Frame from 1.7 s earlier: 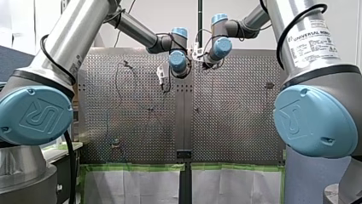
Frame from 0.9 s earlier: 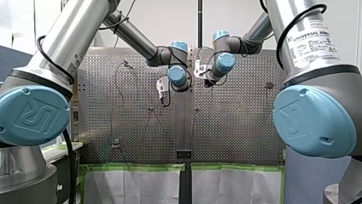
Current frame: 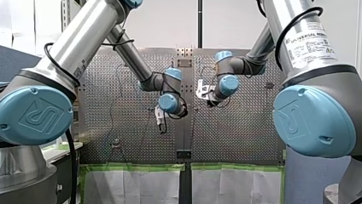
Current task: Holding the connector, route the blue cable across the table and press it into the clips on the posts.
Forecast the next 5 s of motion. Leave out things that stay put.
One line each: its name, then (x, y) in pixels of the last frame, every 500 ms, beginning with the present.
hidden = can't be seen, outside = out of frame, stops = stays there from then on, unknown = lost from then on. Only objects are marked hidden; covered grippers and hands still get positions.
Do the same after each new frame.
robot's left gripper: (185, 111) (189, 111) (188, 110) (186, 116) (184, 110) (185, 111) (186, 114) (189, 107) (194, 101) (204, 98) (208, 106)
robot's right gripper: (210, 103) (216, 111) (219, 109) (223, 110) (225, 107) (227, 107) (228, 107) (228, 107) (229, 107) (232, 103) (234, 102)

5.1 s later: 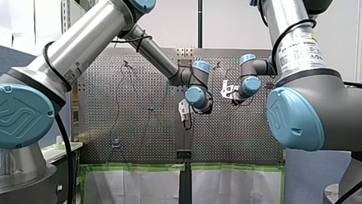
robot's left gripper: (209, 107) (212, 113) (213, 105) (212, 107) (212, 105) (213, 106) (211, 105) (212, 89) (211, 76) (211, 69) (207, 68)
robot's right gripper: (234, 102) (234, 102) (234, 102) (234, 102) (233, 101) (233, 101) (232, 96) (233, 78) (234, 69) (234, 64) (232, 59)

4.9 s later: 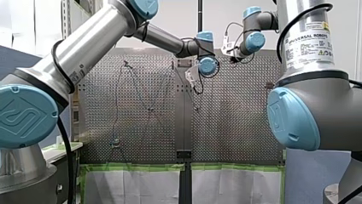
robot's left gripper: (208, 68) (205, 72) (205, 74) (208, 77) (212, 72) (207, 61) (193, 51) (188, 41) (182, 44) (179, 53) (178, 61)

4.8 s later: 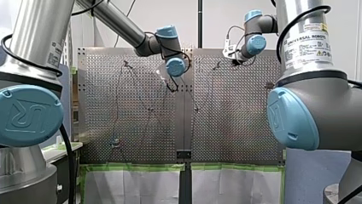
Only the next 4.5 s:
robot's left gripper: (179, 58) (178, 65) (176, 88) (174, 112) (165, 131) stops

